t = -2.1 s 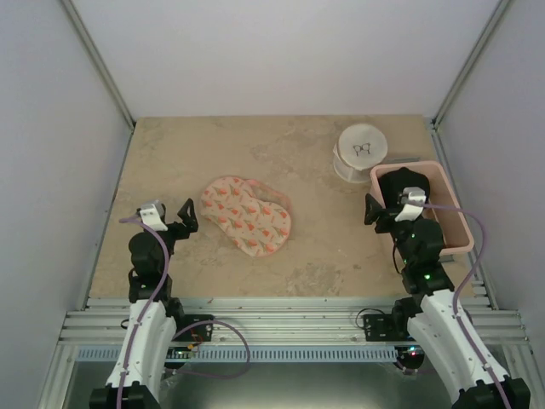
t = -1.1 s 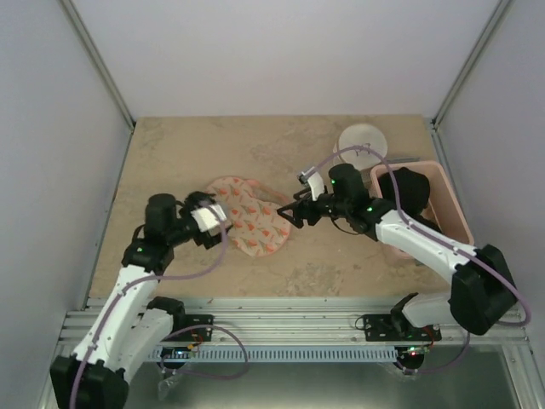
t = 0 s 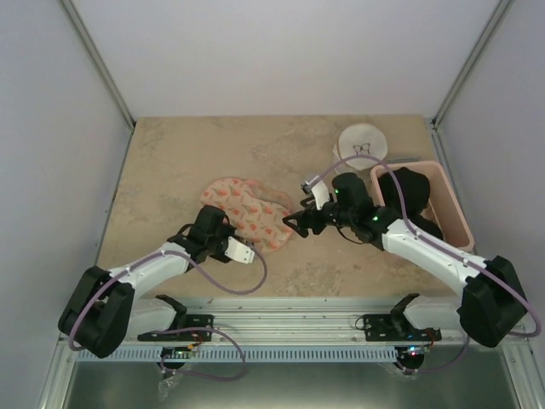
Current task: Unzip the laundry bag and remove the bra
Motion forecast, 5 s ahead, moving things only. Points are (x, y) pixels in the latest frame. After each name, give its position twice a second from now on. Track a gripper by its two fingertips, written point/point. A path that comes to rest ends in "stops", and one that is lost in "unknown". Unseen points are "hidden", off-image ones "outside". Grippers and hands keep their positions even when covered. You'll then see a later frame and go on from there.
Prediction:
pink patterned laundry bag: (248, 213) (250, 213) (254, 213) (255, 212) (255, 212) (251, 216) (248, 213) (246, 215) (246, 215) (250, 217) (266, 219)
robot's left gripper: (241, 239)/(241, 239) (243, 230)/(243, 230) (248, 236)/(249, 236) (249, 236)/(249, 236) (249, 235)/(249, 235) (246, 237)/(246, 238) (233, 219)/(236, 252) (241, 249)/(242, 263) (240, 253)/(240, 253) (235, 253)/(235, 254) (219, 221)/(221, 252)
robot's right gripper: (284, 220)/(301, 204) (280, 265)/(288, 249) (263, 260)/(270, 252) (263, 246)/(268, 241) (268, 242)/(268, 242) (291, 239)/(291, 239) (272, 254)/(272, 254) (249, 262)/(249, 262) (256, 260)/(256, 260) (277, 254)/(277, 254) (266, 260)/(266, 259)

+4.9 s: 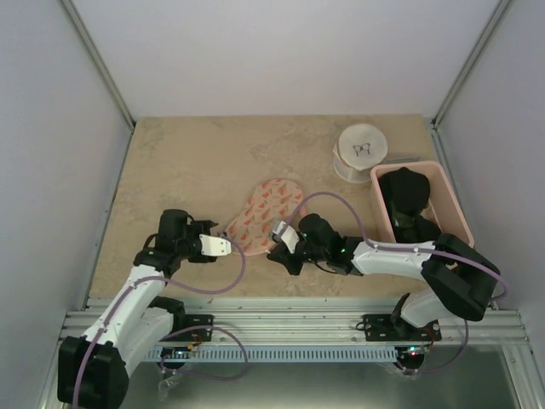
pink patterned laundry bag: (267, 218) (263, 222) (260, 223) (259, 222) (259, 225) (251, 231) (245, 238) (245, 239) (245, 238) (244, 233) (239, 232)
robot's left gripper: (217, 224)/(219, 247) (244, 244)/(243, 273) (246, 252)/(246, 252) (243, 249)/(243, 249) (237, 242)/(237, 242) (214, 216)/(215, 236) (239, 237)/(237, 267) (245, 244)/(245, 250) (243, 244)/(243, 244) (240, 243)/(240, 243) (236, 239)/(236, 250)
robot's right gripper: (268, 257)/(268, 257) (255, 262)/(255, 262) (252, 261)/(252, 261) (268, 253)/(268, 253) (281, 245)/(281, 245) (262, 253)/(263, 253) (251, 252)/(251, 252) (249, 253)/(249, 253) (254, 250)/(254, 250) (279, 240)/(279, 240) (286, 241)/(286, 241)

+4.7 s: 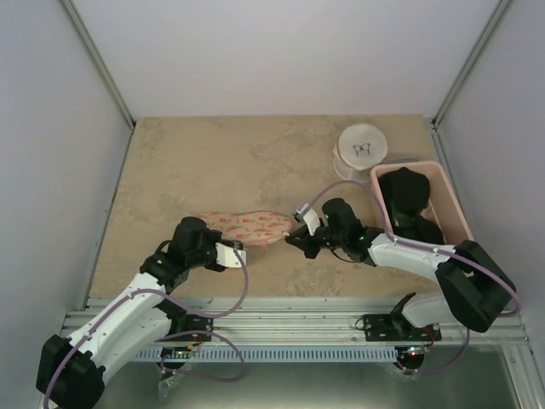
pink patterned laundry bag: (243, 232) (237, 231) (232, 231) (232, 231) (234, 230) (240, 224) (245, 222) stops
robot's left gripper: (238, 243)/(238, 243) (246, 240)/(246, 265) (254, 247)/(254, 260) (254, 252)/(254, 252) (253, 252)/(253, 253) (251, 250)/(251, 250) (244, 237)/(245, 272) (253, 245)/(254, 269) (250, 251)/(250, 254) stops
robot's right gripper: (287, 239)/(287, 239) (275, 250)/(275, 250) (261, 257)/(261, 257) (262, 257)/(262, 257) (277, 249)/(277, 249) (294, 239)/(294, 239) (288, 247)/(288, 247) (258, 259)/(258, 259) (256, 259)/(256, 259) (266, 253)/(266, 253) (277, 249)/(277, 249)

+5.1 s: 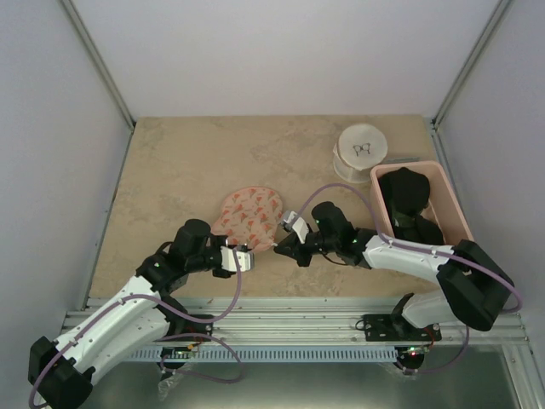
pink patterned laundry bag: (247, 222) (256, 233) (256, 233) (256, 233) (256, 233) (256, 233) (257, 231) (260, 233) (277, 233) (285, 233) (285, 233)
robot's left gripper: (250, 251)/(250, 252) (254, 240)/(259, 276) (186, 206)/(210, 196) (168, 235)/(182, 213) (168, 234)/(180, 212) (168, 235)/(180, 213) (169, 235)/(181, 213) (169, 235)/(181, 214) (170, 237)/(183, 215) (171, 238)/(184, 216) (188, 222)/(203, 207)
robot's right gripper: (276, 249)/(276, 249) (288, 253)/(308, 236) (260, 219)/(288, 203) (220, 222)/(245, 204) (224, 228)/(245, 210) (230, 222)/(248, 206) (237, 214)/(253, 200) (268, 210)/(286, 197) (305, 209)/(329, 198) (312, 201)/(338, 191) (273, 239)/(283, 218)

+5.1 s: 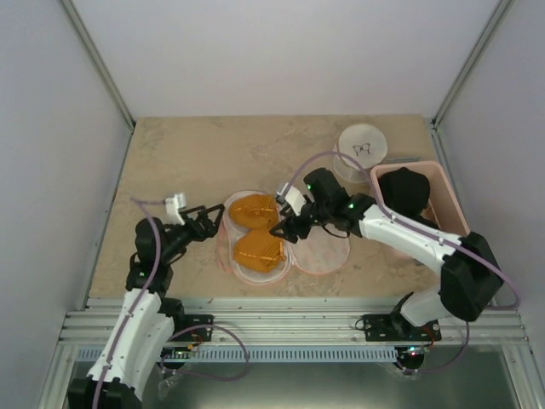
orange bra: (257, 233) (257, 233) (257, 233) (257, 231) (256, 228) (255, 224) (255, 222) (256, 224) (256, 225) (256, 224) (264, 205)
robot's left gripper: (205, 207)/(224, 206) (231, 230)/(233, 261) (230, 209)/(225, 227) (234, 207)/(228, 223) (235, 210)/(229, 229) (250, 244)/(245, 268) (255, 253)/(254, 256) (254, 257)/(254, 257) (254, 258)/(254, 258) (255, 257)/(255, 257) (262, 236)/(262, 236)
robot's right gripper: (271, 232)/(281, 214) (269, 215)/(277, 203) (276, 271)/(273, 250) (274, 273)/(268, 257) (264, 259)/(264, 259) (262, 252)/(261, 252) (258, 252)/(258, 250) (277, 209)/(280, 192) (265, 199)/(271, 193) (263, 205)/(264, 203) (270, 178)/(270, 177)

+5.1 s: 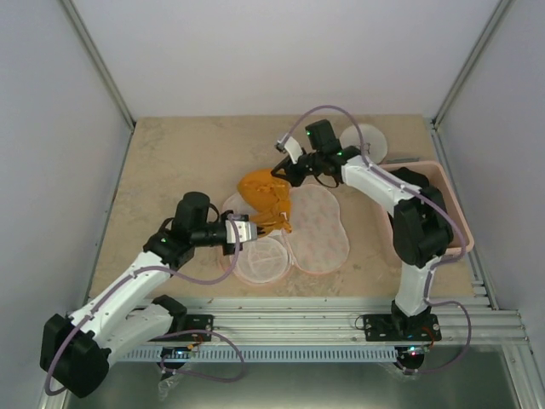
pink patterned laundry bag: (285, 233) (285, 233) (285, 233) (285, 234) (283, 235) (274, 237) stops
orange bra: (267, 200) (327, 178) (374, 200) (362, 206) (336, 195) (339, 197) (342, 192) (345, 184) (347, 151) (350, 135) (355, 135)
pink bin with dark clothes: (421, 211) (421, 211) (421, 211) (415, 211) (383, 210) (375, 211) stops
robot's left gripper: (264, 231)/(264, 231) (306, 209)/(306, 210) (352, 225)/(352, 225) (346, 223)/(346, 223) (320, 202)/(320, 202) (317, 192)/(317, 192) (336, 185)/(336, 185) (332, 164)/(332, 164) (339, 116)/(339, 116) (345, 105)/(345, 105) (341, 107)/(341, 107)
robot's right gripper: (273, 173)/(274, 172) (363, 144)/(364, 143) (412, 192)/(413, 192) (386, 206)/(387, 206) (350, 206)/(351, 206) (354, 197)/(355, 197) (370, 213)/(379, 215) (365, 197)/(381, 192) (357, 192)/(380, 173) (366, 196)/(388, 165) (371, 197)/(391, 160)

